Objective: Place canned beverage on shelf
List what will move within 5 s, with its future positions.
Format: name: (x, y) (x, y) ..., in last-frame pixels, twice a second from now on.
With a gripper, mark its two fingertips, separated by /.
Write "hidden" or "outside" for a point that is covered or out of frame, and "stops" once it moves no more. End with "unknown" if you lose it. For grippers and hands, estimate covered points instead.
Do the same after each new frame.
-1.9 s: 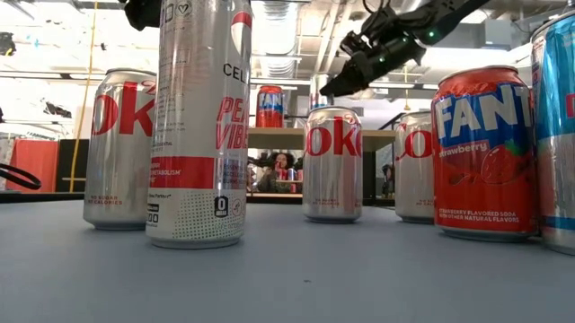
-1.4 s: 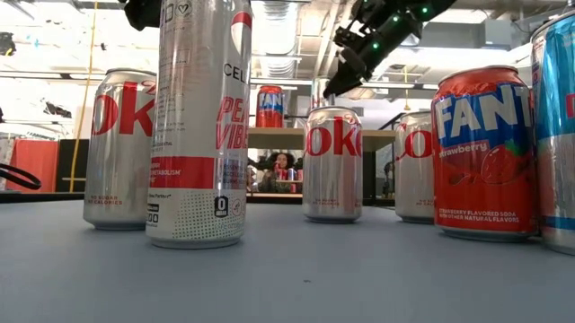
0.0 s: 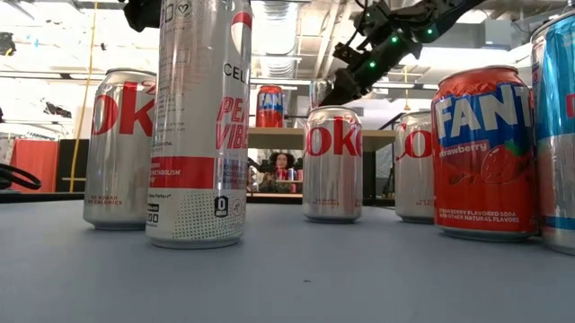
robot's right gripper: (323, 108)/(327, 107) (328, 95)/(325, 97) (327, 98)/(324, 100) (330, 99)/(331, 102) (348, 120)/(357, 120) (351, 87)/(362, 91) (319, 96)/(336, 100) (320, 99)/(340, 102) (308, 105)/(327, 109) (316, 112)/(326, 113) (312, 108)/(319, 111)

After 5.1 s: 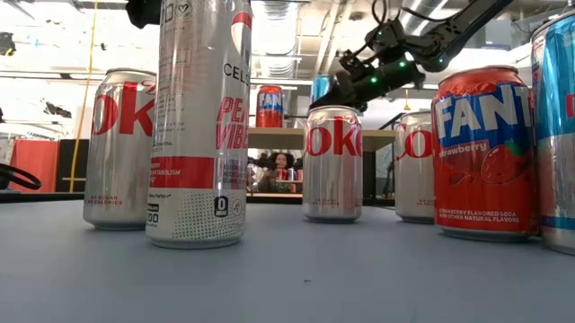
slim blue and silver Red Bull can: (322, 102) (314, 92) (314, 92) (315, 90) (309, 93) (308, 93) (307, 99) (305, 105) stops
robot's right gripper: (314, 107)/(319, 111) (306, 98)/(308, 101) (305, 94)/(306, 96) (309, 92)/(310, 95) (301, 95)/(302, 98) (303, 97)/(303, 101) (302, 100)/(302, 103) (299, 111)/(299, 115) (299, 111)/(300, 117) (296, 114)/(297, 118) (295, 115)/(298, 119)

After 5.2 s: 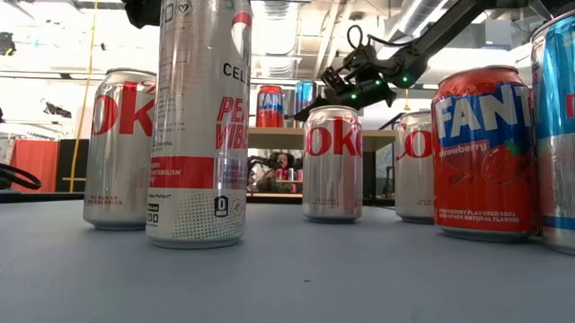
robot's left gripper: (192, 27)/(193, 7) (192, 27)/(193, 7) (193, 26)/(192, 4) (193, 24)/(190, 0) (193, 23)/outside (193, 23)/outside (193, 24)/outside (192, 24)/outside (190, 29)/(184, 4) stops
robot's right gripper: (296, 117)/(299, 120) (305, 103)/(308, 108) (356, 63)/(354, 77) (384, 36)/(376, 57) (429, 72)/(404, 89) (448, 101)/(406, 108) (446, 109)/(414, 118) (424, 104)/(416, 119) (421, 105)/(414, 121) (431, 136)/(419, 142) (428, 135)/(418, 140)

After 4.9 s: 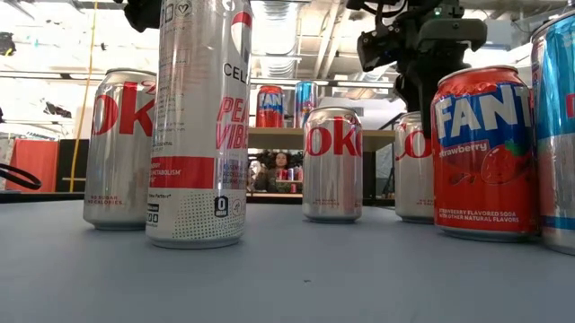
silver Diet Coke can: (424, 167) (406, 133) (373, 75) (363, 88) (357, 101) (355, 98) (354, 102) (356, 106) (362, 107) stops
robot's right gripper: (426, 136)/(416, 141) (411, 102)/(404, 110) (379, 52)/(376, 60) (364, 73)/(365, 74) (358, 82)/(357, 82) (358, 78)/(357, 82) (353, 92)/(352, 96) (356, 94)/(354, 97) (351, 94)/(351, 97) (348, 93)/(347, 94) (364, 50)/(367, 55)

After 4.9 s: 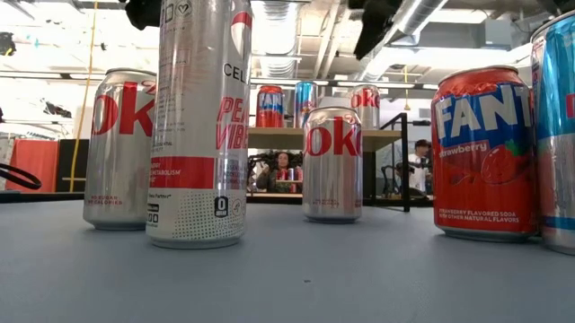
silver Diet Coke can: (365, 108) (365, 108) (361, 108) (357, 108) (354, 109) (353, 109) (351, 109) (348, 109) (347, 109) (345, 109) (341, 109)
robot's right gripper: (356, 56)/(358, 60) (384, 72)/(386, 73) (387, 111)/(388, 111) (375, 119)/(375, 119) (370, 105)/(370, 105) (372, 104)/(372, 104) (369, 104)/(369, 104) (370, 101)/(370, 101) (360, 103)/(360, 103) (358, 114)/(358, 114) (359, 110)/(359, 110)

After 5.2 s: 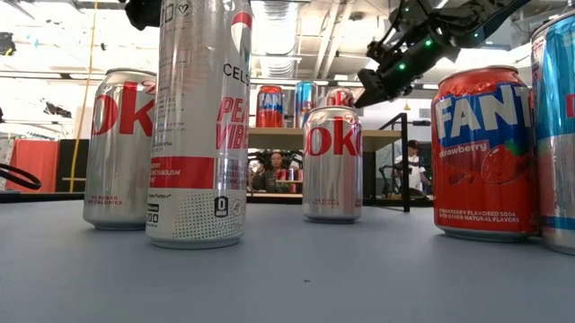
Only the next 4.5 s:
robot's right gripper: (356, 106)/(356, 106) (361, 96)/(361, 96) (341, 72)/(341, 72) (336, 73)/(341, 71) (340, 78)/(348, 75) (338, 89)/(354, 87) (336, 103)/(353, 101) (339, 108)/(355, 105) (337, 106)/(351, 107) (354, 109)/(364, 108)

